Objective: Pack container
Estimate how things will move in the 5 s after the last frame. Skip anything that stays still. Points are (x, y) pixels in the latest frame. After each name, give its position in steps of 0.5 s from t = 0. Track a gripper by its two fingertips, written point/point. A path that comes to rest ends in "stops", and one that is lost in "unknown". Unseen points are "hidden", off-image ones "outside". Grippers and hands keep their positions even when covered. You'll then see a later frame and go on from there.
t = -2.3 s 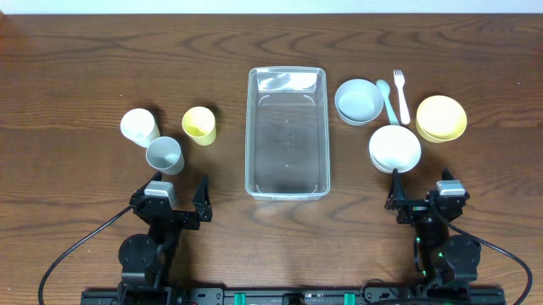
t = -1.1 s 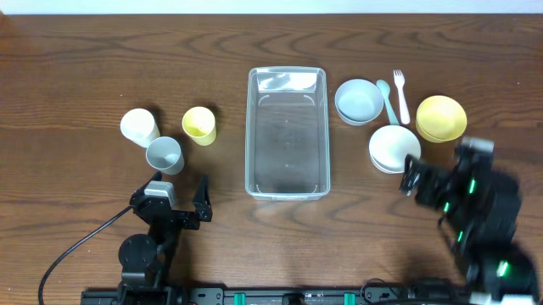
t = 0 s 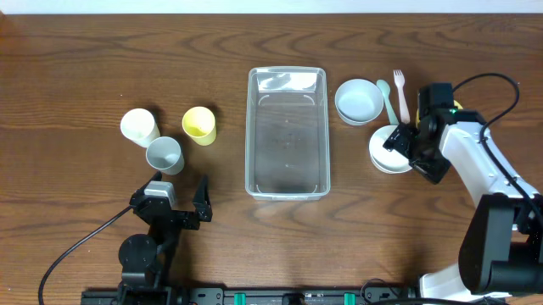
white bowl: (395, 149) (394, 149) (392, 149) (388, 142) (358, 120) (311, 97) (281, 97) (283, 107) (284, 112) (285, 117) (285, 118)
robot's right gripper: (393, 149)/(424, 172) (400, 157)/(414, 170) (407, 163)/(407, 163) (406, 165)/(406, 165) (384, 118)/(384, 118) (326, 94)/(326, 94) (301, 98)/(301, 98) (305, 108)/(305, 108) (302, 110)/(310, 110) (305, 84)/(326, 84) (425, 80)/(457, 96)

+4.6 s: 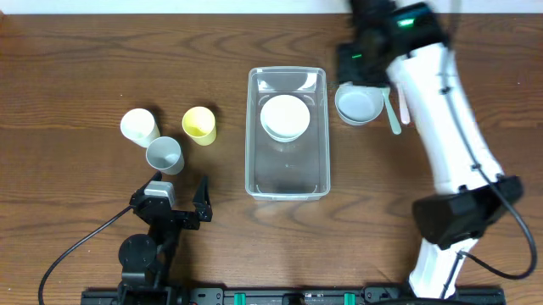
yellow bowl: hidden (441, 119) (441, 119) (440, 120) (432, 125) (426, 104) (375, 74) (293, 89) (284, 104) (288, 119) (288, 119)
robot's right gripper: (337, 76)/(361, 78) (440, 95)/(469, 113) (437, 131)/(457, 146) (441, 139)/(451, 146) (445, 146)/(445, 146) (449, 133)/(449, 133) (394, 71)/(394, 71) (305, 96)/(305, 96) (301, 102)/(308, 102) (304, 107)/(312, 108) (383, 66)/(396, 71)

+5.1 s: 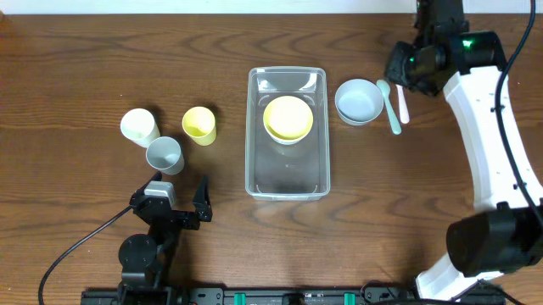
gray-blue bowl: (359, 102) (359, 102) (358, 103) (356, 111) (356, 58) (298, 78) (292, 92) (288, 109) (288, 118) stops
robot's right gripper: (391, 71)/(403, 75) (381, 106)/(392, 110) (371, 117)/(379, 120) (375, 120)/(375, 120) (382, 61)/(382, 61) (317, 84)/(317, 84) (313, 97)/(314, 97) (302, 106)/(307, 106) (301, 112)/(314, 112) (353, 84)/(370, 87) (384, 93)/(403, 96)

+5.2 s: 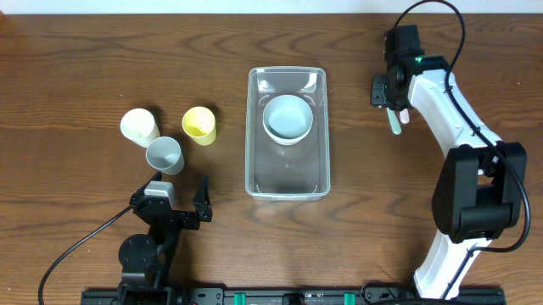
robot's right gripper: (381, 97)/(399, 98) (380, 93)/(400, 94) (374, 95)/(393, 95) (380, 95)/(387, 95) (385, 94)/(385, 94) (379, 91)/(395, 92) (382, 89)/(394, 89) (385, 89)/(389, 90) (385, 93)/(392, 93) (383, 104)/(395, 105) (382, 113)/(390, 114)

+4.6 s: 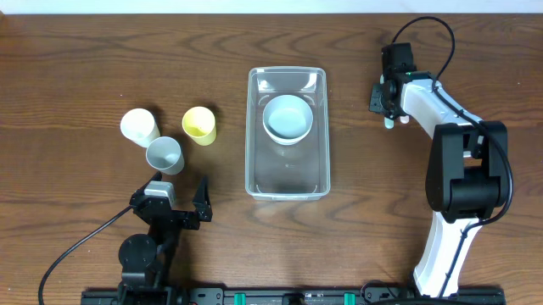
mint plastic spoon: (388, 101) (386, 102) (386, 103) (386, 105) (370, 100) (343, 90) (320, 88) (314, 111) (310, 125) stops
robot's right gripper: (383, 106)/(394, 107) (381, 114)/(390, 115) (381, 117)/(390, 118) (383, 117)/(387, 118) (381, 119)/(386, 120) (358, 92)/(363, 92) (319, 101)/(324, 101) (316, 101)/(327, 102) (339, 96)/(352, 98) (391, 94)/(408, 96) (390, 99)/(407, 100)

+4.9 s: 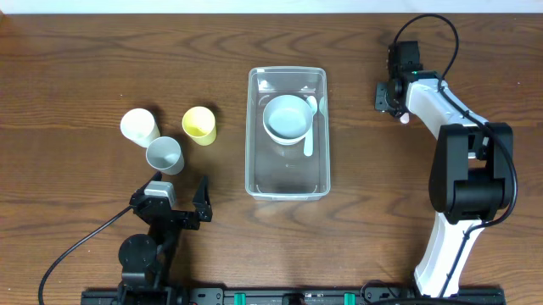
pale pink plastic fork: (401, 97) (404, 97) (406, 98) (406, 100) (405, 97) (374, 77) (359, 68) stops
robot's right gripper: (386, 101)/(403, 102) (406, 107)/(424, 109) (402, 117)/(416, 119) (403, 119)/(410, 120) (401, 119)/(408, 120) (370, 97)/(376, 97) (319, 88)/(330, 86) (338, 63)/(360, 60) (351, 49)/(390, 47) (354, 48)/(392, 47) (346, 65)/(381, 62)

